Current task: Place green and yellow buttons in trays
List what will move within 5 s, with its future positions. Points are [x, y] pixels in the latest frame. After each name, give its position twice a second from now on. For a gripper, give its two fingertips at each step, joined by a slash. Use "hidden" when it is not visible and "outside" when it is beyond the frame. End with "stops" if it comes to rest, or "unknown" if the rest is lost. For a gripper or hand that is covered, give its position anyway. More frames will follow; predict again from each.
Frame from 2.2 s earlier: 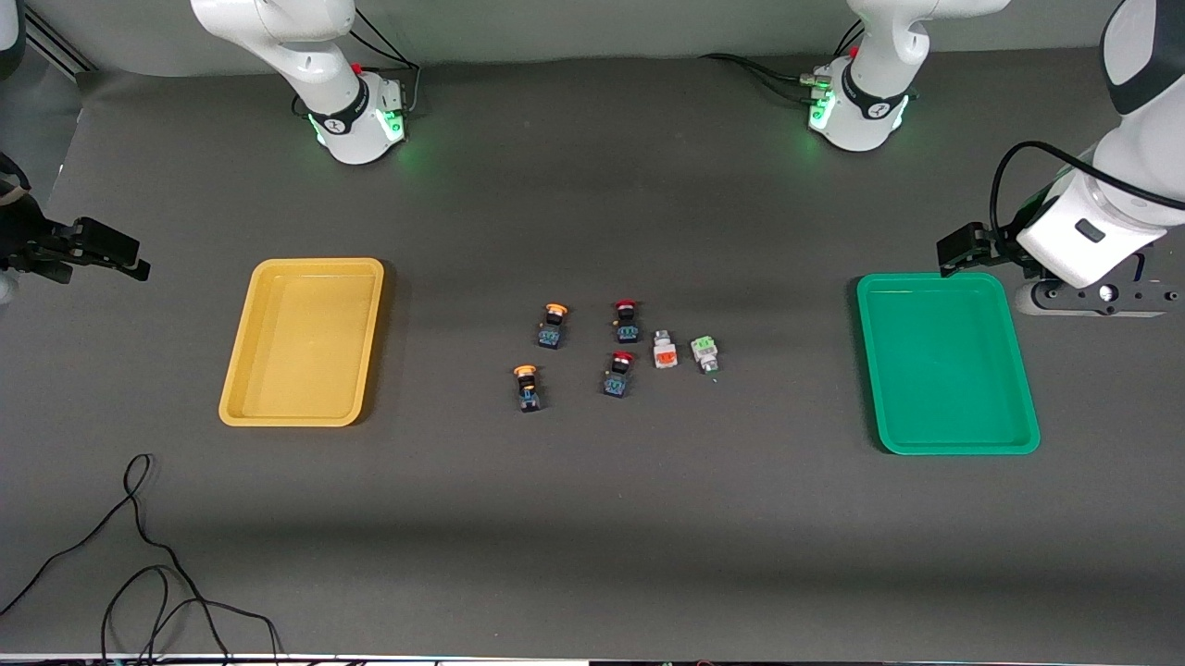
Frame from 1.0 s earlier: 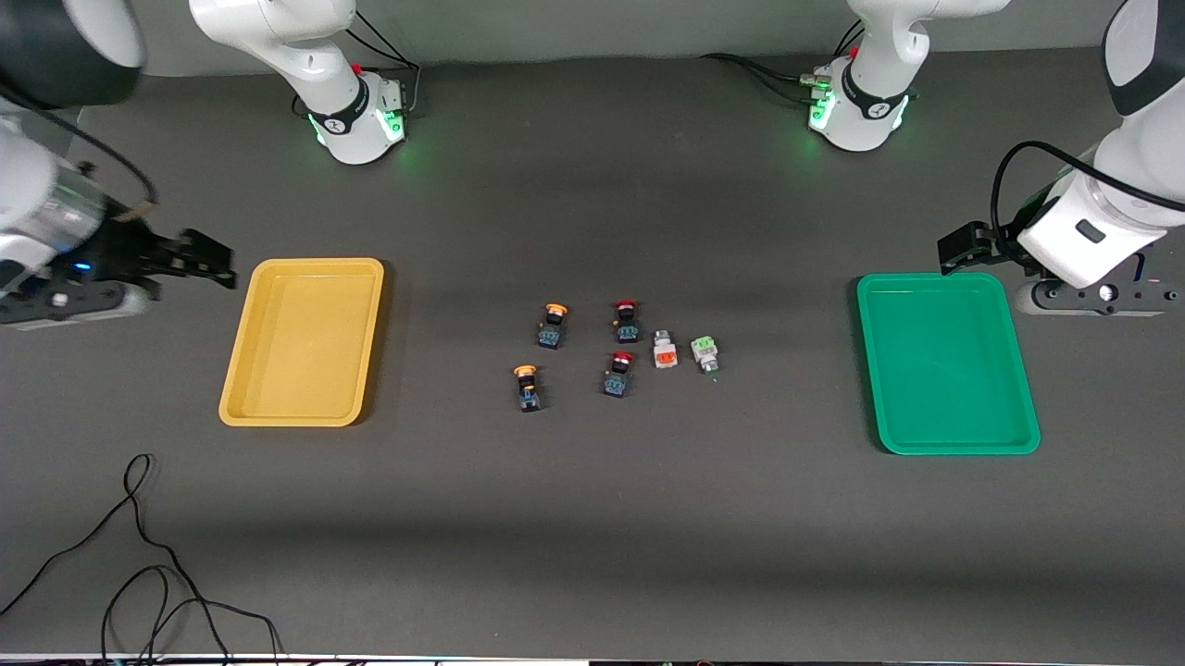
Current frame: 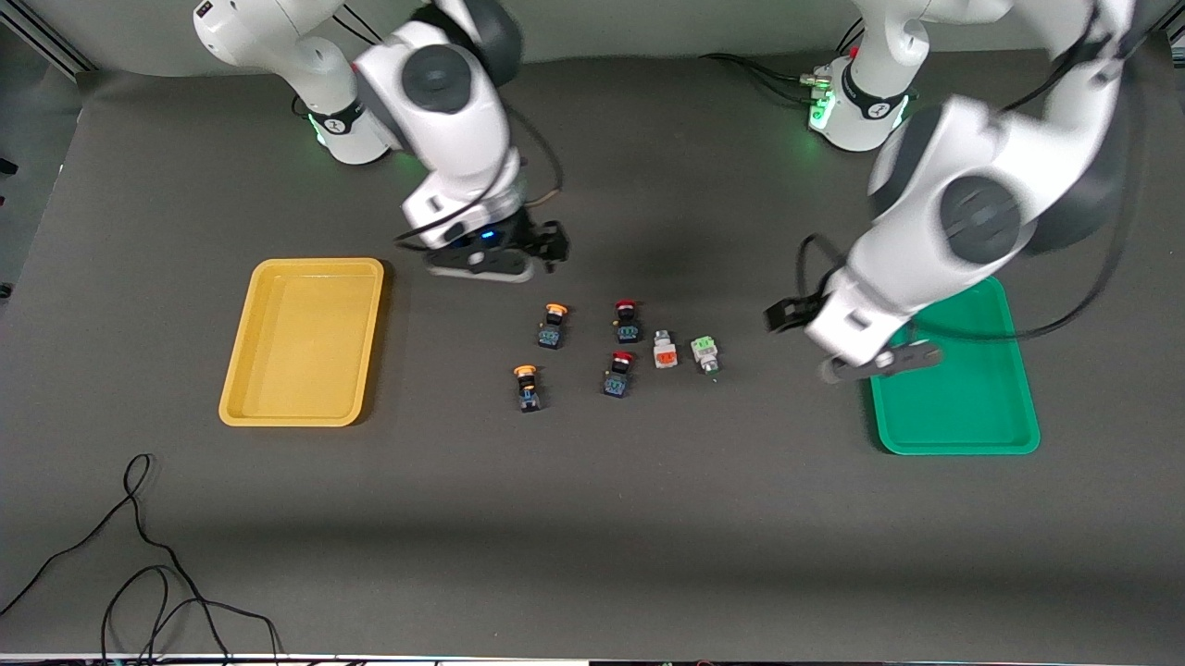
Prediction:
yellow-capped black button: [552, 326] [552, 326] [552, 326] [552, 326] [552, 326] hidden hidden [202, 344] [247, 348] [259, 350] [267, 353]
white and green button: [704, 353] [704, 353] hidden hidden hidden [778, 289] [971, 316] [1009, 363] [983, 365] [976, 364] [973, 364]
robot's left gripper: [779, 328]/[841, 317] [715, 375]/[766, 365] [688, 366]/[735, 355] [680, 357]/[725, 346] [693, 356]/[713, 351] [751, 310]/[776, 304] [946, 306]/[976, 305] [995, 356]/[1021, 360] [968, 362]/[991, 366] [953, 363]/[975, 367] [957, 365]/[978, 364]
robot's right gripper: [491, 262]/[549, 268] [517, 278]/[569, 285] [520, 310]/[565, 319] [525, 335]/[567, 341] [540, 344]/[559, 347] [512, 327]/[535, 331] [343, 361]/[370, 357] [200, 374]/[225, 366] [246, 367]/[267, 361] [254, 374]/[281, 367] [213, 391]/[263, 376]

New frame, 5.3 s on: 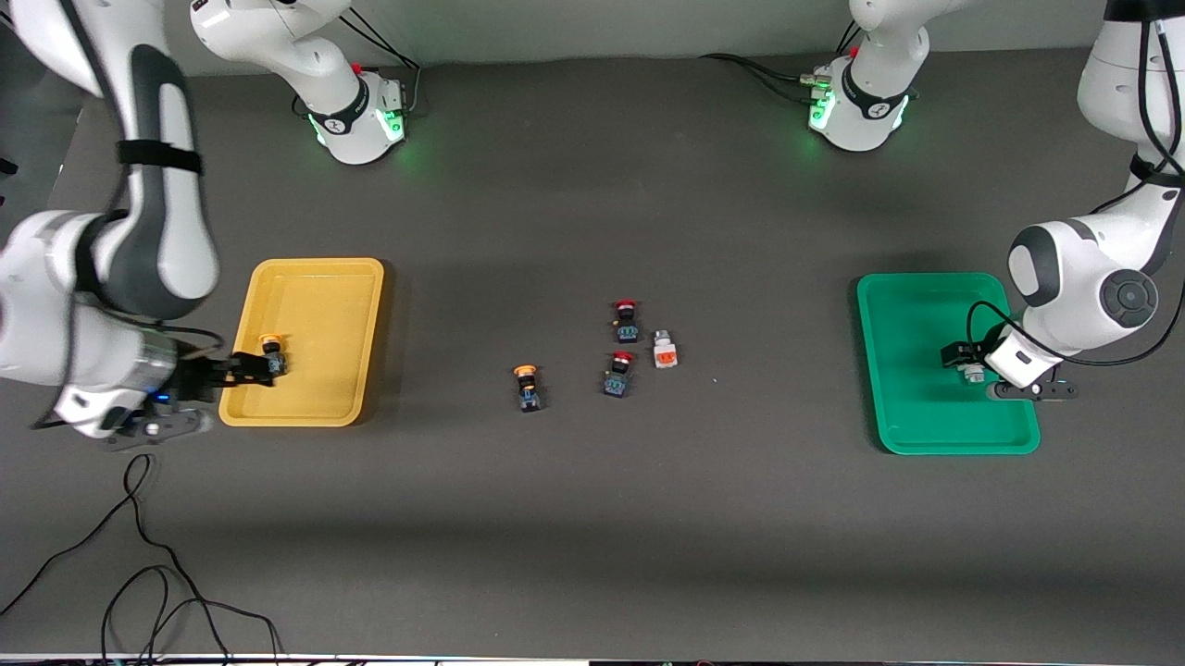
yellow-capped black button: [528, 387] [528, 387] [528, 387] [528, 387] hidden hidden [480, 346] [347, 361] [267, 358] [312, 346] [331, 348]
white and orange button: [665, 350] [665, 350] hidden hidden hidden hidden hidden hidden [936, 314] [983, 358] [929, 364]
robot's left gripper: [947, 363]/[986, 363] [929, 339]/[987, 340] [775, 349]/[831, 340] [659, 356]/[707, 342] [648, 352]/[694, 341] [656, 356]/[694, 346] [672, 357]/[691, 350] [763, 313]/[789, 308] [939, 320]/[969, 322] [966, 365]/[992, 369] [912, 368]/[933, 372]
robot's right gripper: [217, 395]/[272, 381] [384, 392]/[441, 383] [469, 394]/[524, 390] [500, 400]/[551, 398] [502, 402]/[549, 400] [520, 403]/[537, 402] [498, 380]/[517, 380] [334, 378]/[355, 374] [270, 379]/[289, 374] [313, 360]/[329, 356] [304, 367]/[344, 354]

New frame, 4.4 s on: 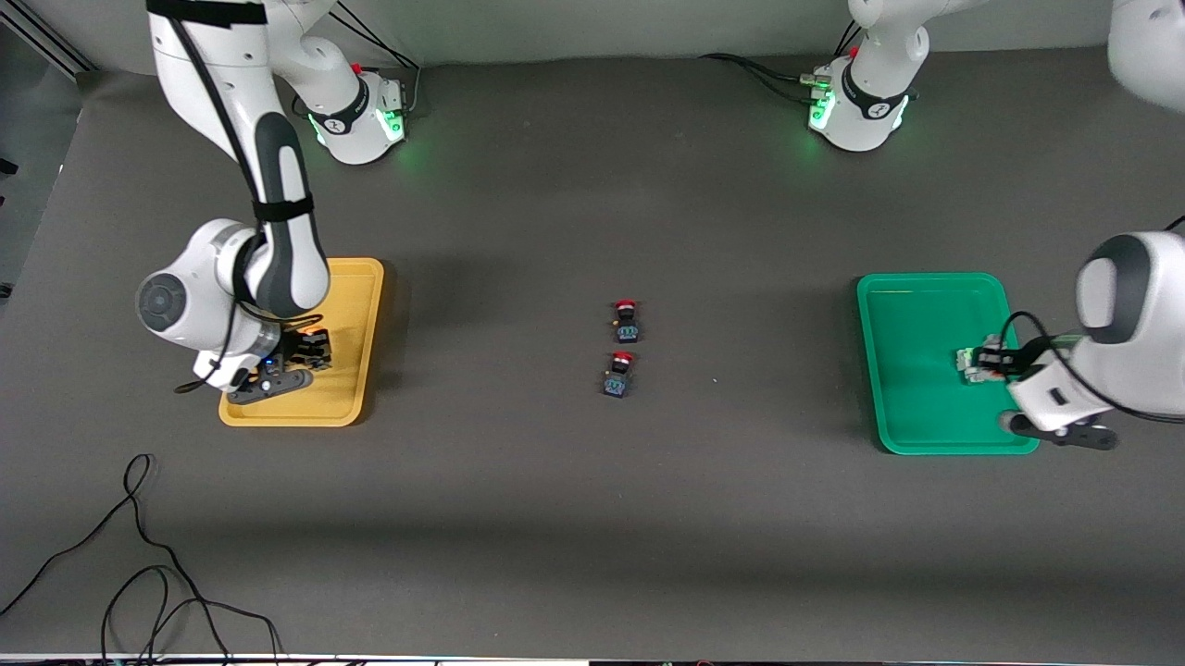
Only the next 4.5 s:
white and orange button: [991, 357] [932, 364] [922, 359] stops
robot's left gripper: [976, 361]/[1002, 365] [917, 370]/[939, 374] [908, 361]/[931, 365] [932, 349]/[986, 357] [1020, 272]/[1096, 282] [983, 251]/[1064, 256] [975, 263]/[1053, 268] [959, 249]/[1036, 253] stops
robot's right gripper: [309, 361]/[325, 356] [307, 365]/[344, 353] [253, 372]/[302, 354] [214, 354]/[272, 334] [185, 331]/[252, 317] [135, 306]/[201, 294] [85, 283]/[152, 275] stops

